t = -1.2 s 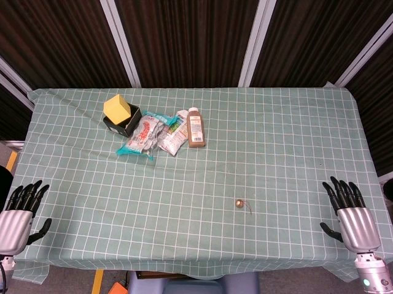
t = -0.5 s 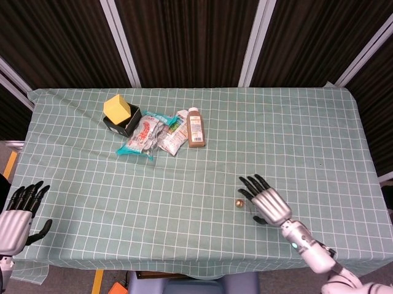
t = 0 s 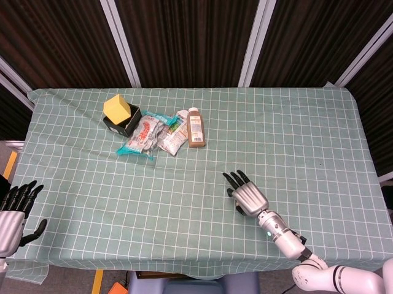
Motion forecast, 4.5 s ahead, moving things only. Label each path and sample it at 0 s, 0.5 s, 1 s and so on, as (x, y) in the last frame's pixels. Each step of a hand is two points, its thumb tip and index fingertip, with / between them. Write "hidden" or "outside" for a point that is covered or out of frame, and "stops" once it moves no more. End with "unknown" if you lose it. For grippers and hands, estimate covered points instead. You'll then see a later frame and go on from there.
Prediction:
small brass bell with string: (239, 203) (239, 203) (239, 203) (238, 203) (235, 199) (226, 197) (223, 201) (222, 205) stops
right robot hand: (237, 206)/(230, 195) (239, 204)/(235, 199) (240, 203)/(238, 201) (240, 203)/(238, 201) (237, 200)/(236, 197) (229, 198)/(228, 195) (225, 202)/(224, 198) (225, 204)/(221, 197) (246, 203)/(234, 177) (310, 209)/(311, 174)

